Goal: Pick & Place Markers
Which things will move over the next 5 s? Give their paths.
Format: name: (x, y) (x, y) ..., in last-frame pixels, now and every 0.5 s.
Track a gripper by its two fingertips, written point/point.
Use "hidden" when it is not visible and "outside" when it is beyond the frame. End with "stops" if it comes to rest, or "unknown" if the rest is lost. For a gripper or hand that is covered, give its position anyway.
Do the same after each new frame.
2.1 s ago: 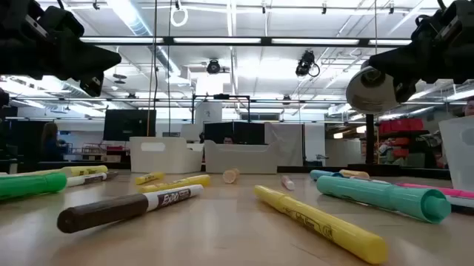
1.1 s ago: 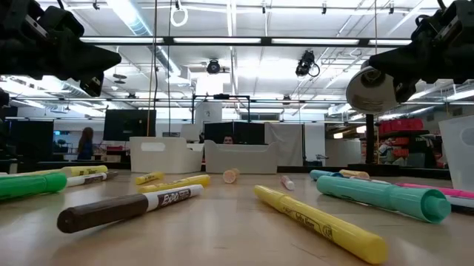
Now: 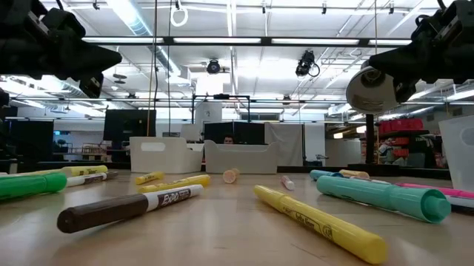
pale yellow highlighter: (84, 171) (84, 171) (84, 171) (84, 171) (84, 171) (83, 171) (91, 161) (165, 85) (166, 109) (159, 144) hidden
robot's left gripper: (120, 60)/(119, 57) (130, 46)/(130, 46) (139, 86)/(140, 86) (81, 145)/(102, 145) (83, 165)/(101, 168) (93, 177)/(104, 179) (103, 166)/(108, 168) (180, 74)/(184, 72) (176, 102)/(180, 102) (165, 147)/(169, 148) (161, 156)/(168, 157)

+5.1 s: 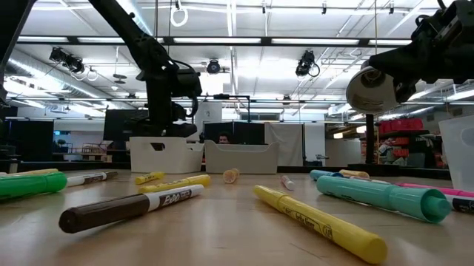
white and red marker: (287, 183) (287, 183) (287, 183) (287, 183) (287, 183) (287, 183) (287, 183) (281, 162) (272, 127) (262, 92) hidden
teal Sharpie highlighter: (384, 197) (384, 197) (384, 197) (384, 197) (385, 197) (391, 197) (398, 197) (399, 197) (397, 197) stops
robot's left gripper: (160, 156)/(168, 157) (184, 121)/(193, 122) (209, 92)/(219, 86) (194, 78)/(205, 65) (161, 87)/(169, 75) (156, 85)/(160, 72) (155, 82)/(157, 68) (154, 82)/(157, 68) (155, 82)/(157, 67) (157, 83)/(161, 69) (165, 79)/(173, 65)
robot's right gripper: (370, 61)/(369, 63) (370, 61)/(369, 63) (370, 61)/(369, 63) (377, 16)/(375, 19) (322, 10)/(322, 10) (260, 75)/(267, 89) (276, 160)/(292, 164) (285, 189)/(291, 189) (277, 149)/(279, 150) (256, 89)/(257, 90) (252, 106)/(253, 107)

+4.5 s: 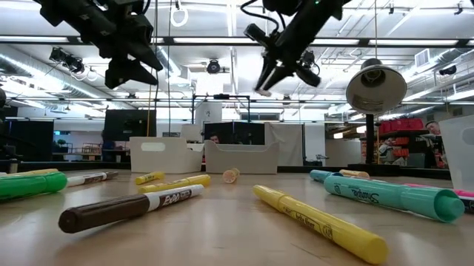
pink highlighter: (440, 192) (440, 192) (440, 192) (440, 192) (440, 192) (440, 192) (440, 192) (440, 192) (440, 192) (440, 192) (435, 162)
robot's left gripper: (157, 83)/(161, 69) (165, 79)/(173, 65) (166, 79)/(174, 65) (166, 79)/(174, 65) (166, 78)/(174, 65) (167, 78)/(173, 66) (166, 73)/(169, 58) (156, 57)/(159, 35) (94, 57)/(100, 33) (75, 92)/(84, 76) (91, 86)/(96, 69)
robot's right gripper: (256, 89)/(257, 90) (252, 106)/(253, 107) (253, 142)/(254, 143) (255, 149)/(259, 150) (255, 120)/(263, 122) (268, 60)/(272, 64) (349, 50)/(363, 70) (374, 146)/(392, 149) (377, 159)/(398, 166) (397, 170)/(427, 170) (400, 203)/(413, 202)

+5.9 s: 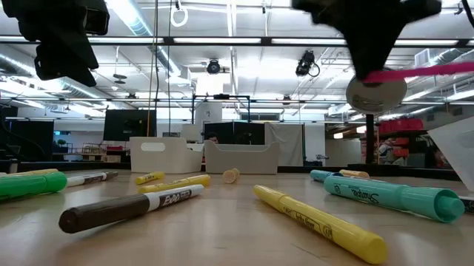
pink highlighter: (419, 72) (453, 96) (450, 119) hidden hidden hidden hidden hidden hidden hidden hidden
slim yellow highlighter: (28, 175) (28, 175) (28, 175) (28, 175) (28, 175) (28, 175) (28, 175) (28, 175) (28, 175) (31, 175) (42, 172)
robot's left gripper: (94, 84)/(96, 67) (127, 62)/(131, 43) (137, 61)/(143, 41) (144, 63)/(151, 44) (145, 62)/(152, 44) (135, 64)/(140, 44) (40, 120)/(58, 114) (27, 135)/(49, 134) (17, 156)/(40, 159) (17, 183)/(37, 186) (37, 181)/(41, 182)
robot's right gripper: (367, 79)/(371, 79) (427, 97)/(432, 96) (424, 114)/(429, 114) (464, 155)/outside outside outside/(342, 23) (264, 1)/(274, 33) (272, 16)/(281, 45) (289, 18)/(294, 50) (323, 0)/(322, 39) outside/(335, 37)

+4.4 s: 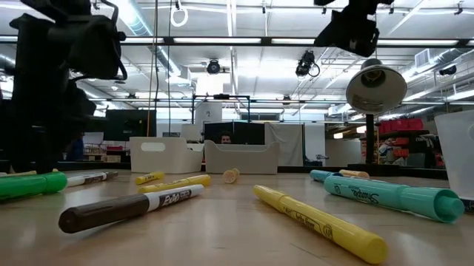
slim yellow highlighter: (28, 175) (41, 174) (84, 120) (185, 1) hidden hidden hidden hidden hidden hidden hidden
robot's left gripper: (19, 175)/(40, 179) (37, 182)/(41, 183) (81, 139)/(83, 139) outside outside outside outside outside outside outside outside
robot's right gripper: (318, 6)/(318, 44) (332, 2)/(334, 41) outside/(322, 18) outside outside outside outside outside outside outside outside

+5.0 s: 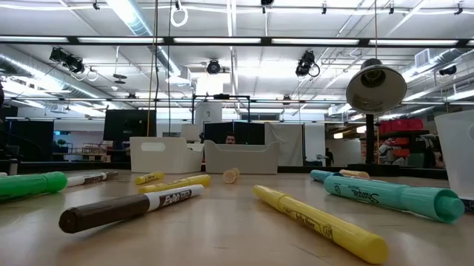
slim yellow highlighter: hidden hidden (176, 173) (176, 173) (177, 173) (178, 173) (171, 172) (185, 95) hidden hidden hidden
robot's left gripper: outside outside (193, 14)/(193, 13) (154, 140)/(168, 138) (165, 164)/(180, 164) (164, 180)/(171, 181) (152, 176)/(153, 177) (152, 106)/(153, 105) outside outside outside
robot's right gripper: outside outside outside/(227, 18) outside outside outside outside (283, 8)/(288, 27) outside outside outside

